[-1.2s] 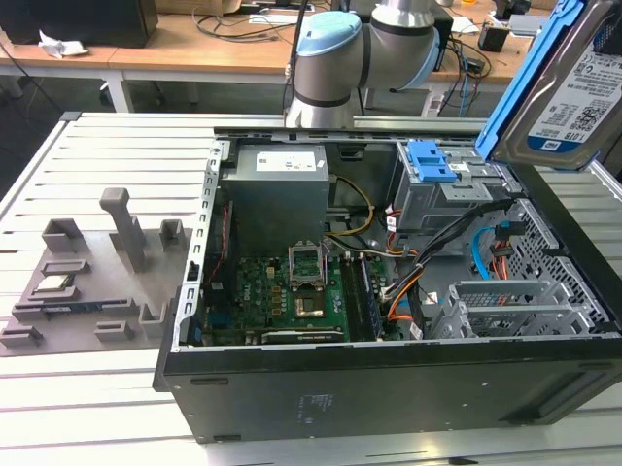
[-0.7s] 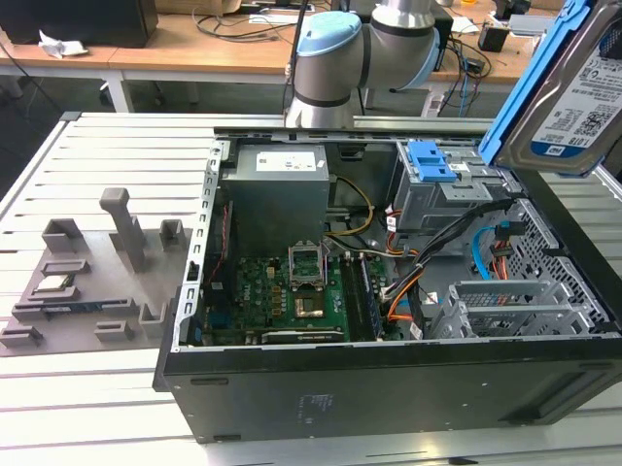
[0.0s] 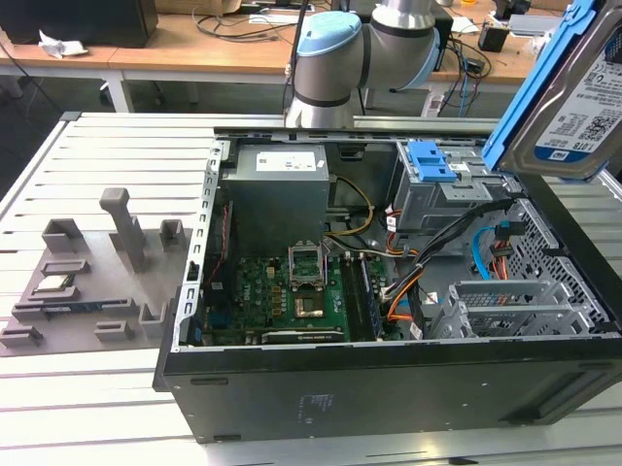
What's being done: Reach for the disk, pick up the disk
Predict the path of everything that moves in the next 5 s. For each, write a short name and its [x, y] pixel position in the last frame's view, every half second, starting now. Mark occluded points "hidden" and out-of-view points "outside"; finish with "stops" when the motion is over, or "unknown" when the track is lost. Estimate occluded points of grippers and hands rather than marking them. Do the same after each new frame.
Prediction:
hard disk in blue caddy: [585, 89] [588, 96] [591, 107] [594, 125] [596, 141] [599, 153] [600, 159] [602, 167] [602, 177] [601, 186] [600, 194]

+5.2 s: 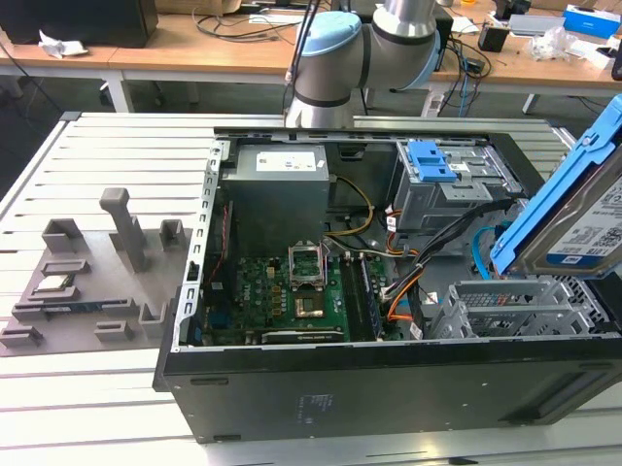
hard disk in blue caddy: [600, 198] [598, 205] [596, 212] [594, 219] [592, 226] [588, 233] [585, 238] [584, 242] stops

